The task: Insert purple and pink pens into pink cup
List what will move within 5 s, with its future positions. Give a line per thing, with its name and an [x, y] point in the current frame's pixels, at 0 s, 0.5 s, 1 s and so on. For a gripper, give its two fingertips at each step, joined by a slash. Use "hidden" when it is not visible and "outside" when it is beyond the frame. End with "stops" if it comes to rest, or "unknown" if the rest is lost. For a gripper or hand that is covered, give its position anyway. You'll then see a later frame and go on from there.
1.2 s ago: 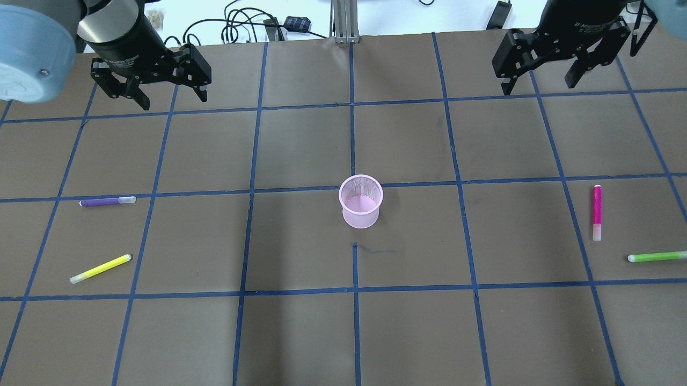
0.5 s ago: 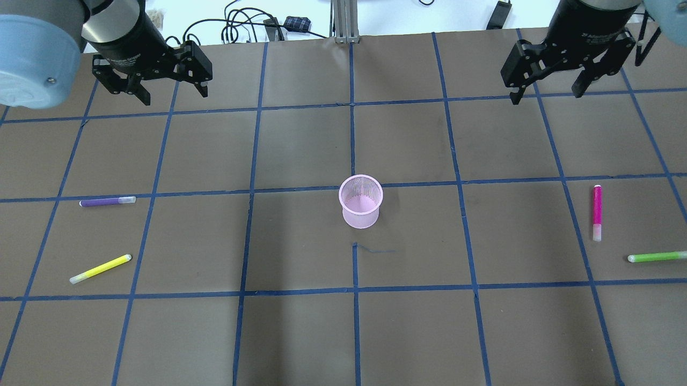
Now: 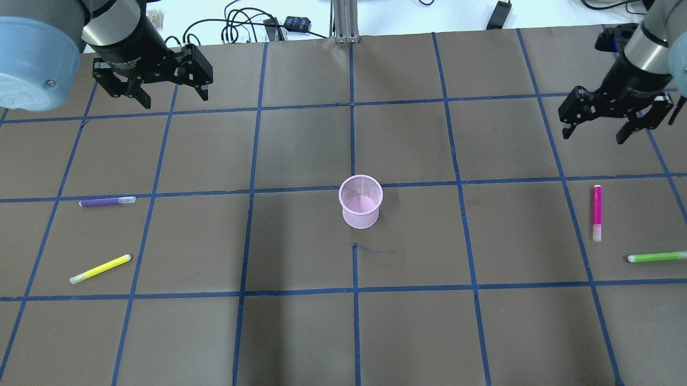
pink pen: [597, 212] [597, 212] [597, 212] [598, 211] [603, 206] [608, 201] [578, 152] [482, 119] [386, 133] [351, 173] [356, 192]
purple pen: [107, 200] [107, 200] [107, 200] [107, 200] [107, 200] [107, 200] [107, 200] [107, 200] [107, 198] [108, 186] [110, 160]
robot's left gripper: [153, 104]/[205, 97] [157, 114]/[209, 106] [136, 117]/[185, 117] [68, 148]/[106, 155] [67, 154]/[90, 170] [76, 166]/[84, 192] [87, 183]/[91, 209] [96, 190]/[97, 211] [99, 198]/[99, 203] [95, 194]/[95, 196] [98, 164]/[99, 166]
robot's right gripper: [566, 136]/[616, 141] [587, 172]/[630, 180] [583, 186]/[622, 193] [584, 194]/[611, 199] [595, 198]/[611, 200] [602, 190]/[611, 191] [578, 131]/[586, 132] [473, 78]/[481, 78] [373, 107]/[382, 106] [347, 136]/[356, 136] [352, 155]/[361, 155]

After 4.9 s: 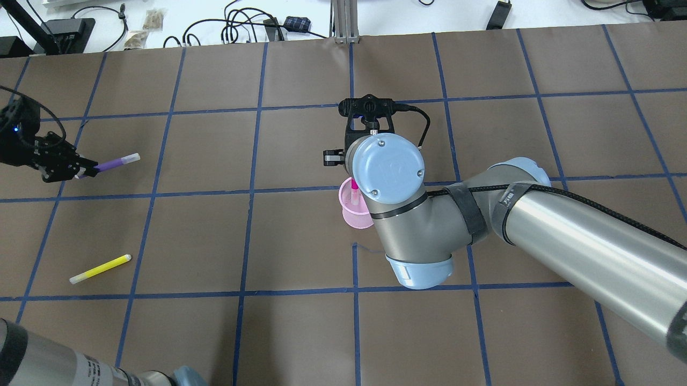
purple pen: [108, 165] [135, 139] [179, 128] [248, 145] [302, 167] hidden hidden hidden [355, 204] stops
robot's left gripper: [98, 169]/[98, 172] [118, 138]/[118, 141] [168, 130]/[169, 133] [238, 142]/[239, 146] [303, 167]/[303, 171] [331, 177]/[331, 181] [343, 187]/[342, 191] [346, 170]/[343, 204] [309, 104]/[315, 152] [198, 62]/[229, 105] [166, 114]/[218, 122]
robot's right gripper: [352, 154]/[360, 154] [354, 153]/[372, 154] [387, 106]/[424, 110] [470, 65]/[516, 65] [496, 100]/[553, 96] [506, 92]/[563, 89] [517, 92]/[575, 90] [518, 92]/[575, 90] [517, 91]/[575, 90] [501, 93]/[558, 92] [489, 94]/[545, 91]

